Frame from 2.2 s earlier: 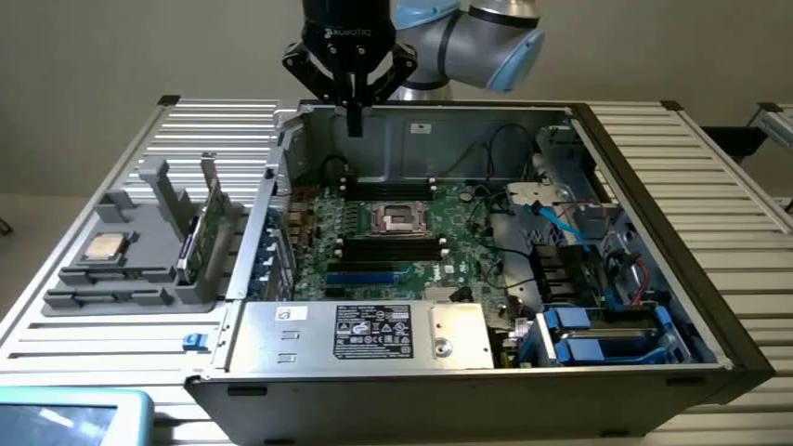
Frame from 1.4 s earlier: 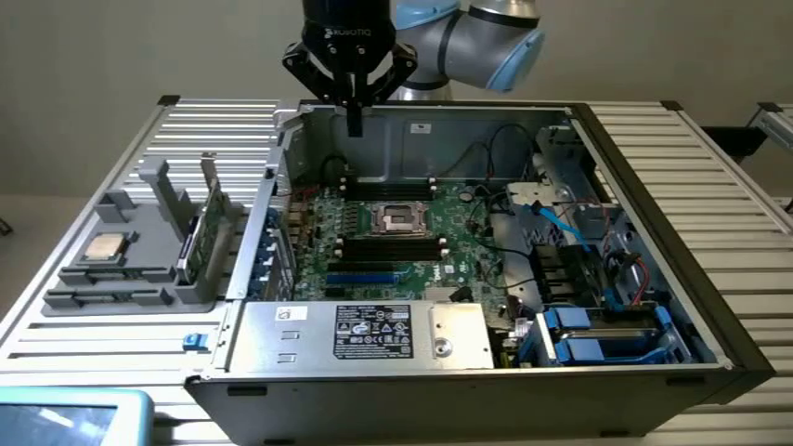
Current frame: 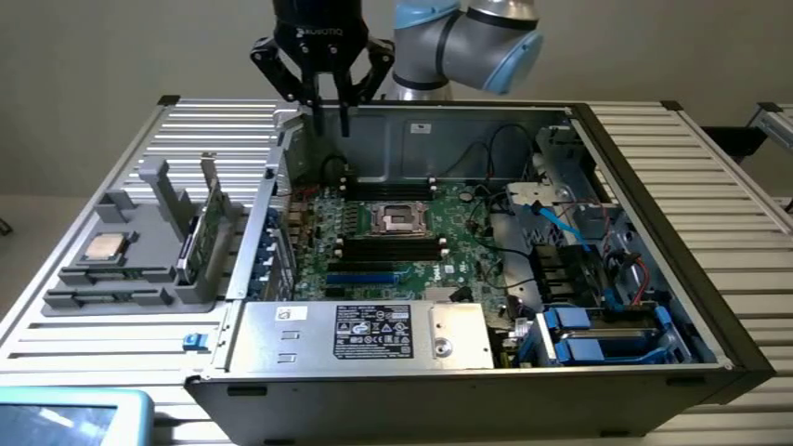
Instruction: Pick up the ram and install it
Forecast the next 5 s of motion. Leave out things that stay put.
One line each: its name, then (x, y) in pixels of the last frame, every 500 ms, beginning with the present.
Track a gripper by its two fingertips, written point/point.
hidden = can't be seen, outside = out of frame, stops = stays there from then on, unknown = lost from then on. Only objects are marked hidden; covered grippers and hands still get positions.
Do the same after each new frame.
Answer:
gripper: (340, 131)/(324, 131) (323, 130)/(299, 130) (302, 129)/(279, 129) (281, 129)/(258, 128) (260, 128)/(237, 128) (239, 128)/(215, 128) (217, 129)/(193, 128) (195, 129)/(171, 128) (172, 129)/(149, 128) (150, 130)/(126, 128) (128, 130)/(104, 128)

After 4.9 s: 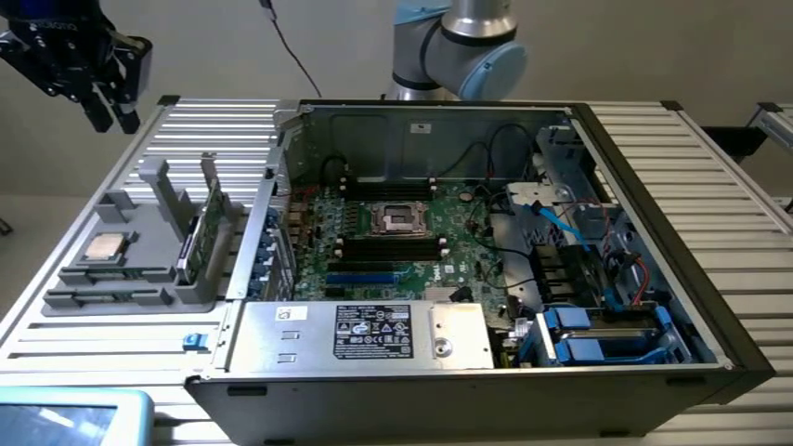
gripper: (133, 130)/(109, 128) (110, 130)/(86, 129) (88, 130)/(64, 129) (75, 130)/(51, 129) (75, 130)/(51, 129) (73, 130)/(48, 130) (72, 130)/(45, 131) (71, 130)/(44, 132) (70, 130)/(43, 133) stops

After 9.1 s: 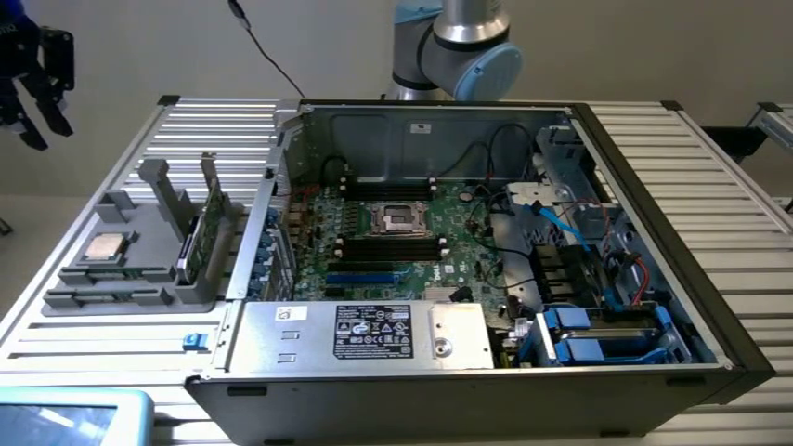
gripper: (60, 135)/(38, 148) (58, 136)/(39, 149) (57, 136)/(39, 150) (55, 137)/(40, 150) (54, 137)/(39, 151) (54, 137)/(39, 151) (54, 137)/(39, 151) (54, 137)/(39, 151) (54, 138)/(40, 152) (51, 146)/(37, 159) (41, 155)/(26, 169)

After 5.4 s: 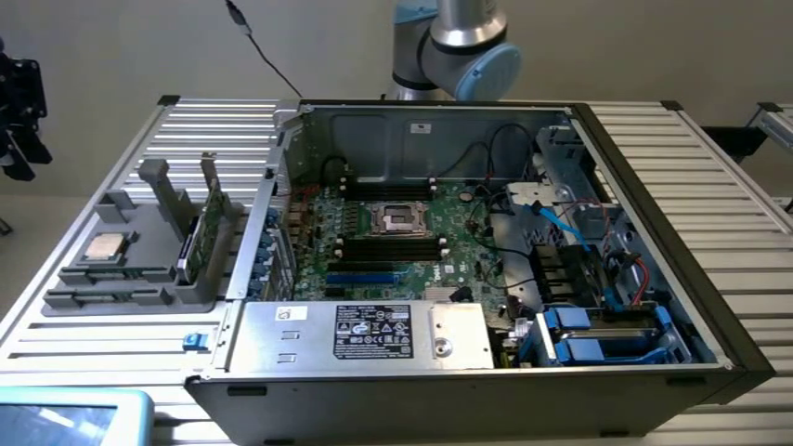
gripper: (38, 167)/(23, 182) (39, 178)/(24, 194) (38, 191)/(23, 207) (39, 202)/(25, 218) (43, 210)/(29, 227) (47, 220)/(32, 236) (52, 228)/(38, 245) (61, 236)/(48, 253) (71, 245)/(58, 262) (84, 251)/(72, 268) (88, 255)/(76, 273)

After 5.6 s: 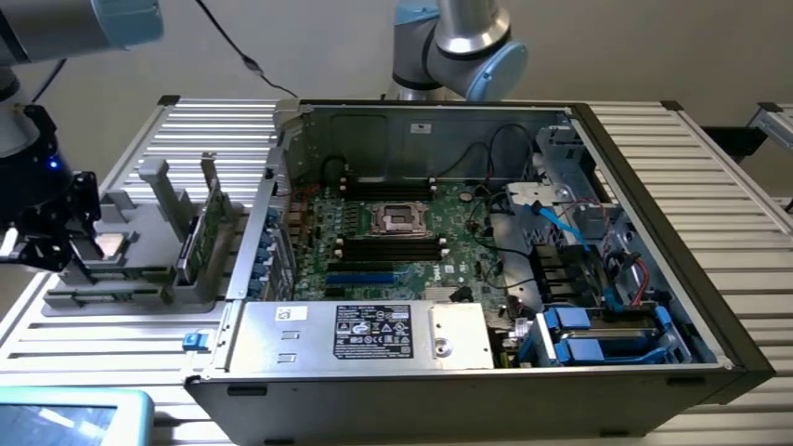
gripper: (93, 261)/(81, 278) (95, 266)/(84, 283) (97, 270)/(86, 287) (100, 275)/(89, 292) (103, 279)/(92, 296) (103, 279)/(93, 296) (103, 281)/(94, 298) stops

